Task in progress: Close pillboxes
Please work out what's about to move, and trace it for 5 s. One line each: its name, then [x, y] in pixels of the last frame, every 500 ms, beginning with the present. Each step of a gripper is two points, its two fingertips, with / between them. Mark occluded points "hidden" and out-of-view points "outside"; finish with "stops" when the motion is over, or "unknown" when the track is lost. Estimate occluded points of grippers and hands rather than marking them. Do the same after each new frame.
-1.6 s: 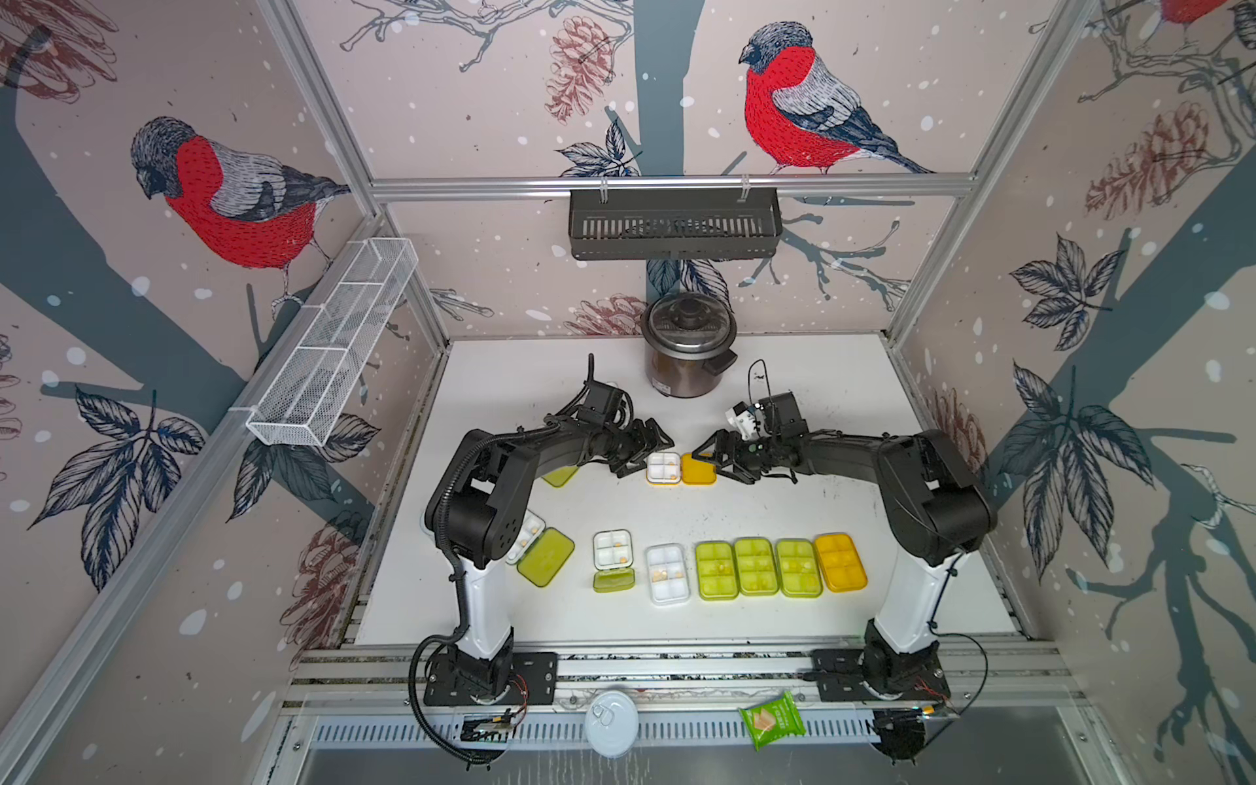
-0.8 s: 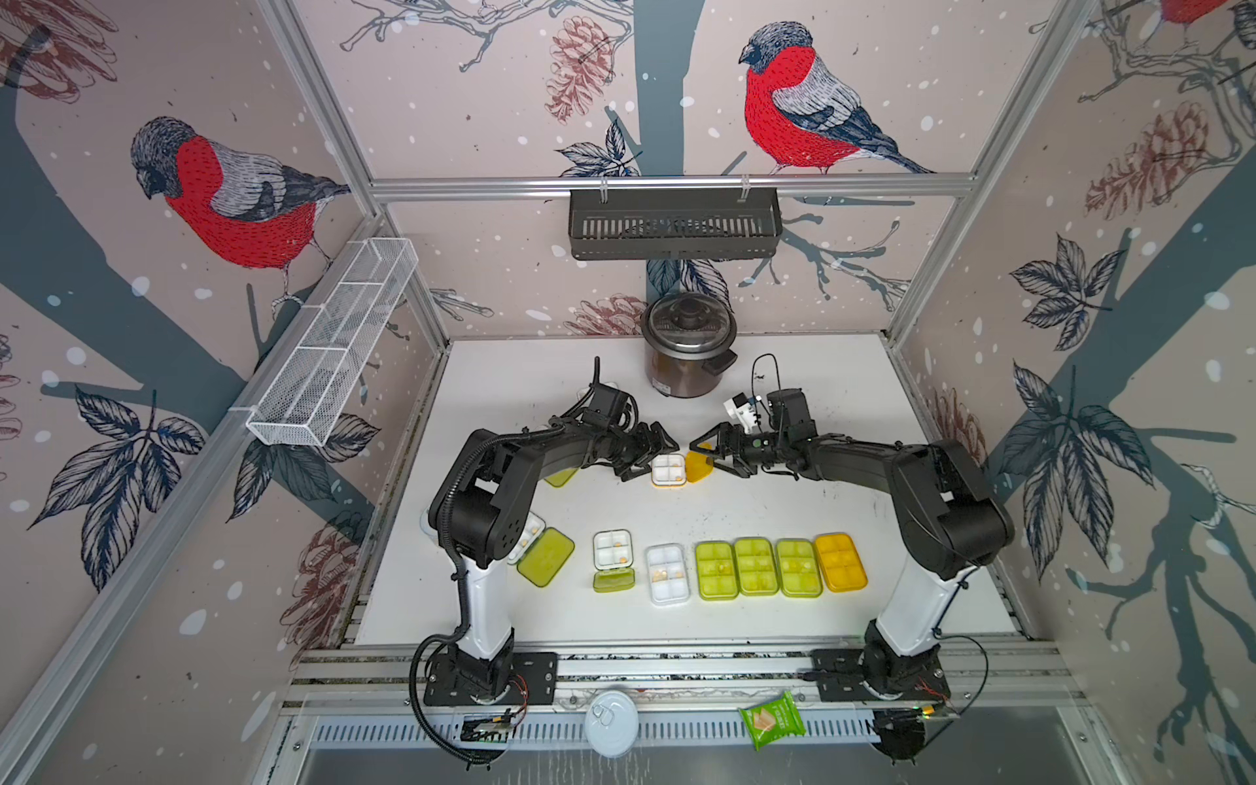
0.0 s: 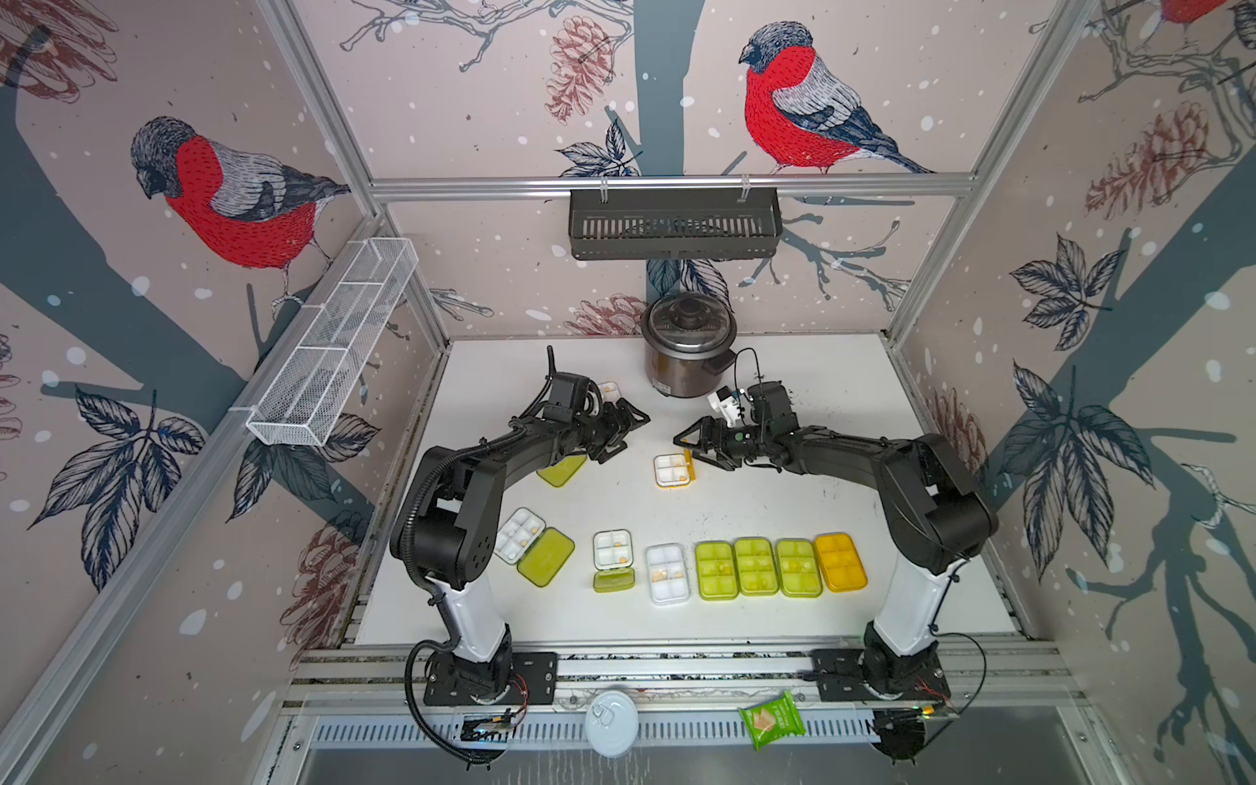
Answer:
small pillbox with yellow lid: [675, 469] [674, 470] [673, 470] [671, 471] [670, 473] [669, 477] [675, 477] [769, 489] [801, 498] [811, 502] [814, 502]
robot's right gripper: [674, 441]/[692, 455] [667, 441]/[688, 453] [667, 458]/[701, 455] [669, 461]/[703, 456] [656, 464]/[693, 456] [645, 473]/[684, 463] [659, 478]/[691, 468] [752, 488]/[787, 487] [780, 493]/[817, 499] [795, 495]/[839, 504] [793, 497]/[838, 507]

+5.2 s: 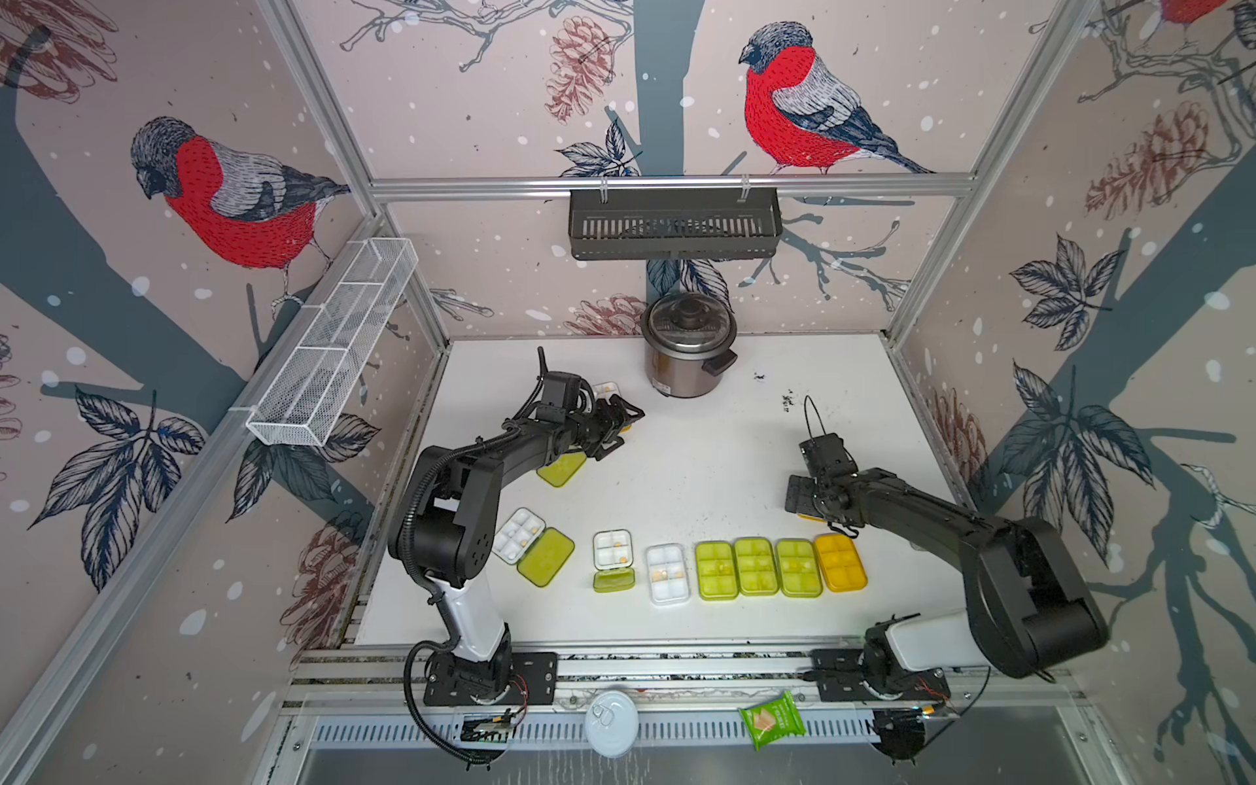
small pillbox with green lid: [612, 559] [612, 559] [612, 559] [612, 559] [612, 559] [612, 559] [612, 559] [614, 559] [621, 555] [632, 543] [642, 525]
robot's left gripper: [624, 440]/[643, 414] [614, 430]/[631, 404] [588, 418]/[603, 390] [587, 417]/[601, 389] [583, 406]/[599, 379] [564, 476]/[587, 449] [573, 562]/[601, 533] [596, 581]/[628, 551] [616, 579]/[649, 553] [629, 563]/[662, 538] [641, 544]/[674, 520]
robot's right gripper: [795, 498]/[842, 508] [758, 475]/[803, 478] [655, 556]/[695, 524] [636, 602]/[673, 558] [638, 583]/[677, 544] [664, 560]/[706, 525] [714, 503]/[763, 485] stops

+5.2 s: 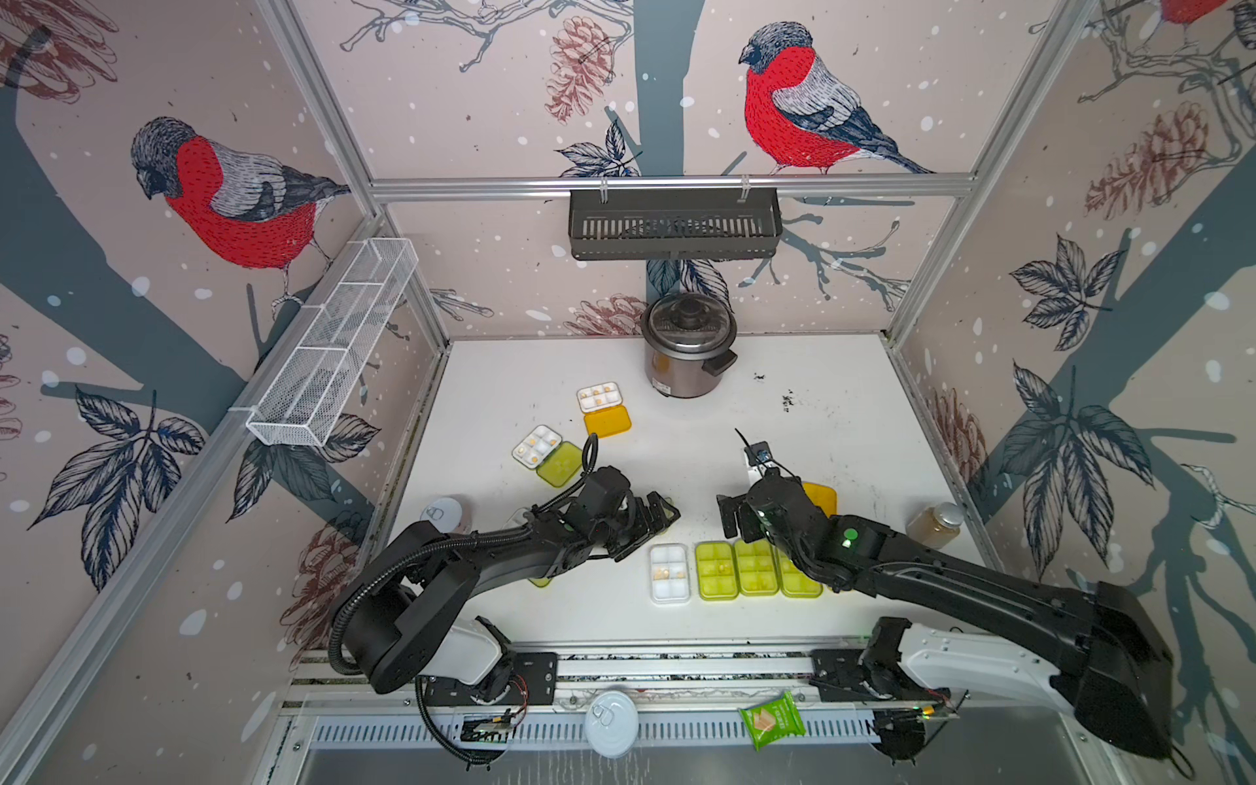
robot's left gripper: [645, 538]/[678, 514] [651, 511]/[683, 490] [583, 463]/[614, 437] [589, 479]/[616, 454] [597, 501]/[623, 474] [606, 501]/[633, 476] [609, 502]/[636, 476] [609, 501]/[634, 473] [571, 469]/[591, 439] stops
robot's right gripper: [719, 498]/[768, 482] [717, 496]/[766, 480] [710, 487]/[757, 475] [689, 495]/[719, 492] [659, 501]/[688, 499] [643, 498]/[672, 496] [636, 499]/[665, 496] [625, 502]/[654, 498] [610, 508]/[641, 502] [611, 503]/[645, 495] [626, 510]/[661, 498]

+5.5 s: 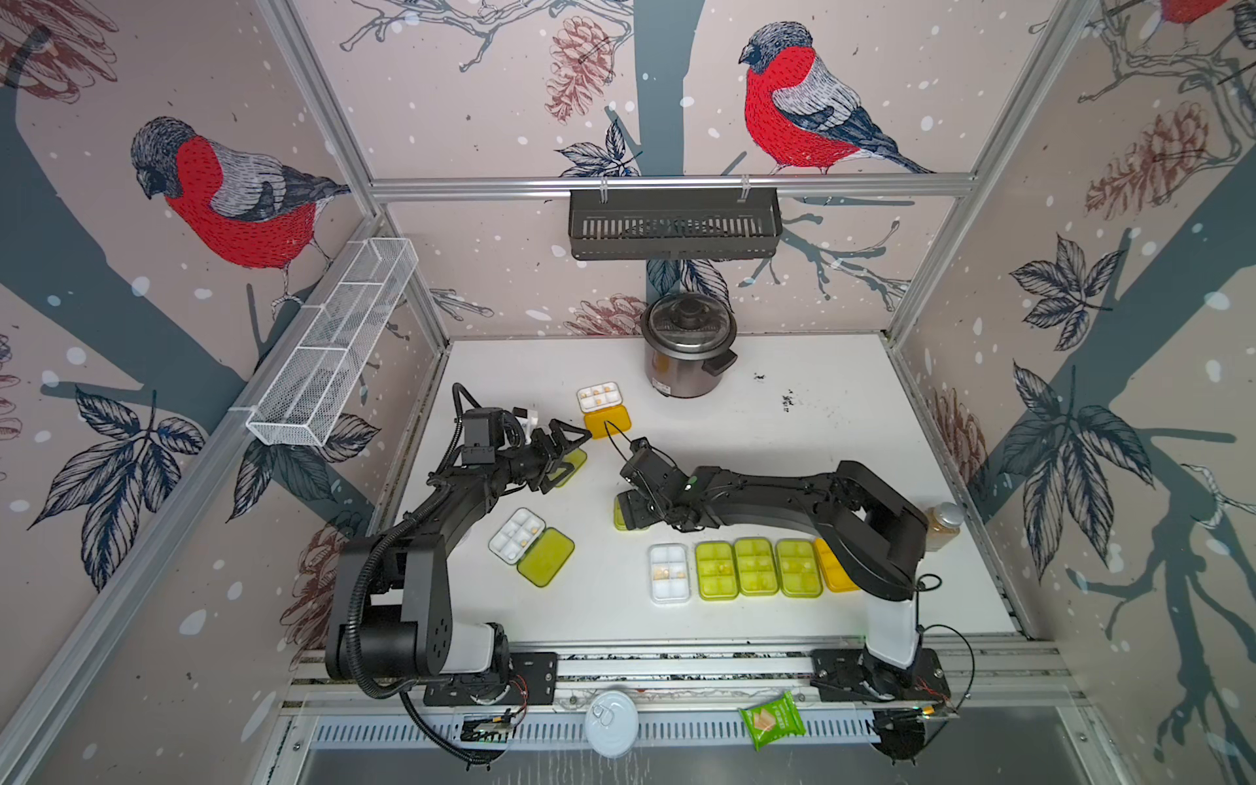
small pillbox with green lid: [632, 512] [630, 512] hidden hidden [762, 501] [781, 502] stops
robot's left gripper: [573, 465]/[590, 435] [574, 466]/[590, 435] [574, 464]/[590, 434] [574, 465]/[590, 434] [574, 465]/[590, 435] [574, 465]/[590, 435] [574, 463]/[590, 433] [561, 425]/[579, 397] [544, 396]/[565, 367] [536, 408]/[557, 379] [538, 411]/[558, 381]
robot's right gripper: [624, 509]/[660, 496] [607, 512]/[647, 498] [628, 513]/[661, 503] [688, 488]/[722, 483] [749, 495]/[784, 497] [765, 494]/[799, 499] [763, 499]/[801, 502] [743, 475]/[784, 476] [723, 481]/[766, 473] [704, 461]/[745, 453] [692, 468]/[732, 459]

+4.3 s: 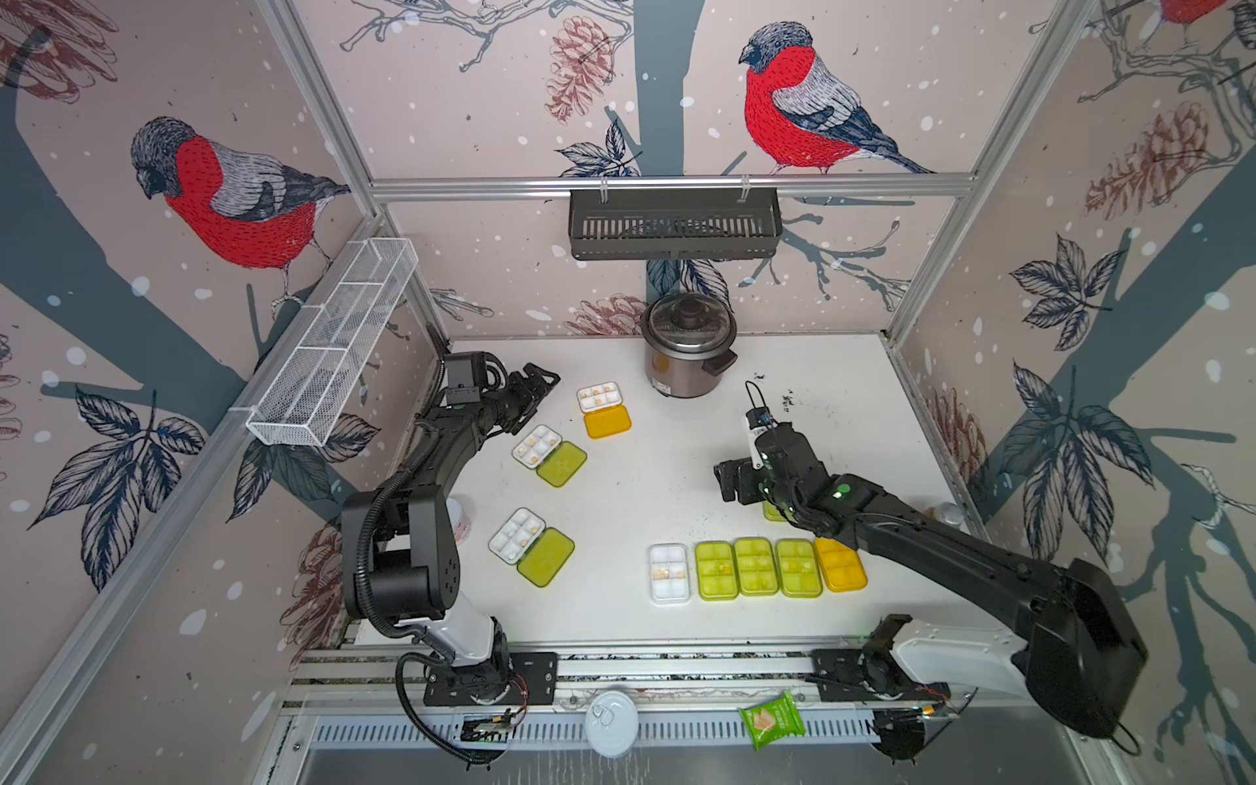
six-compartment pillbox with green lid: [549, 455] [549, 455] [549, 455] [549, 455] [549, 455] [549, 455] [549, 455] [549, 455] [553, 455] [573, 458] [606, 460]
robot's left gripper: [535, 407]/[557, 378] [538, 411]/[559, 381] [534, 415]/[553, 385] [532, 414]/[552, 384] [527, 419]/[547, 389] [518, 426]/[538, 395] [512, 433]/[532, 403] [514, 437]/[533, 406] [518, 442]/[538, 412] [536, 450]/[560, 422] [573, 464]/[597, 438]
robot's right gripper: [716, 469]/[759, 460] [697, 466]/[737, 457] [691, 467]/[732, 457] [699, 467]/[740, 459] [703, 468]/[745, 462] [710, 465]/[754, 459] [710, 464]/[754, 459] [709, 465]/[752, 459] [710, 463]/[753, 457] [710, 462]/[754, 457] [698, 459]/[738, 453]

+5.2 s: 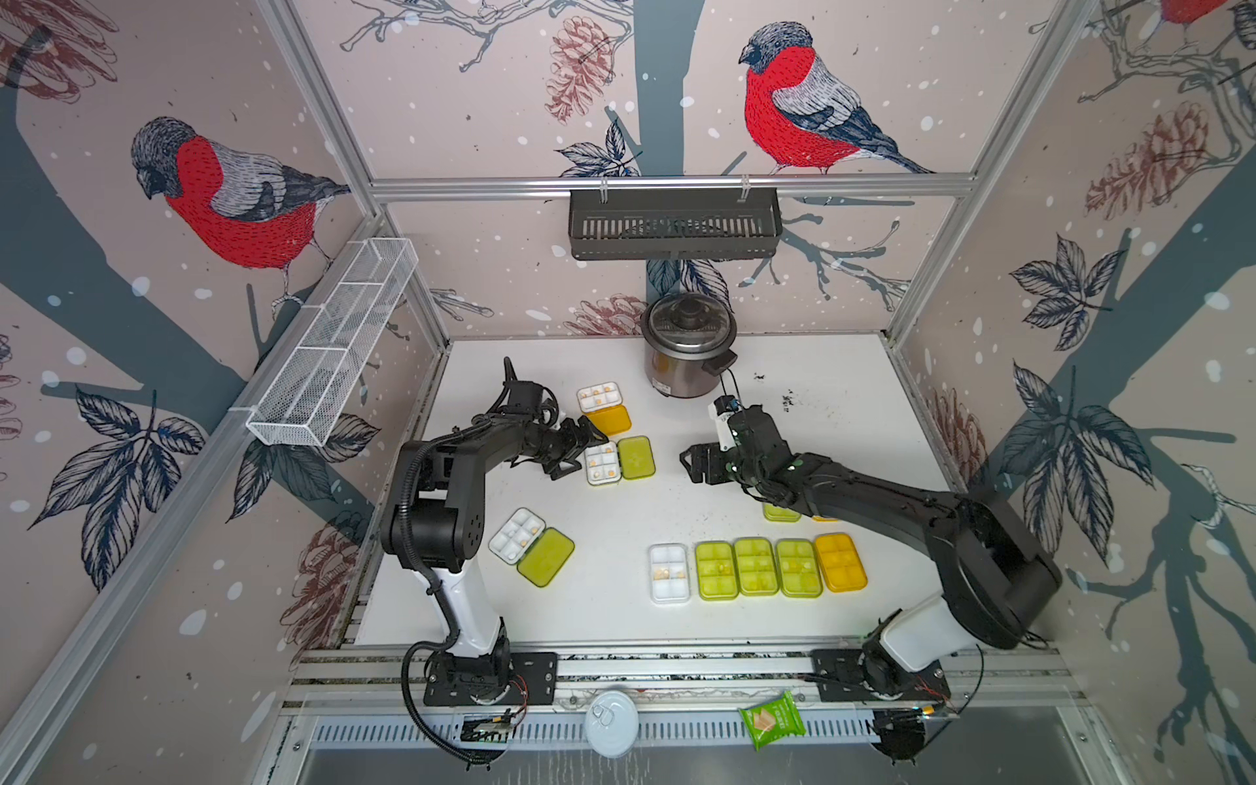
robot's left gripper: [581, 465]/[607, 440] [573, 464]/[599, 438] [581, 462]/[607, 438] [585, 461]/[610, 437] [586, 460]/[611, 436] [593, 461]/[618, 437] [564, 453]/[586, 425] stops
robot's right gripper: [681, 458]/[715, 453] [646, 468]/[673, 466] [636, 459]/[661, 463] [633, 457]/[654, 465] [633, 455]/[649, 465] [624, 444]/[641, 453] [617, 442]/[635, 451] [604, 449]/[624, 456] [605, 448]/[632, 451] [607, 457]/[638, 451] [603, 458]/[635, 452]

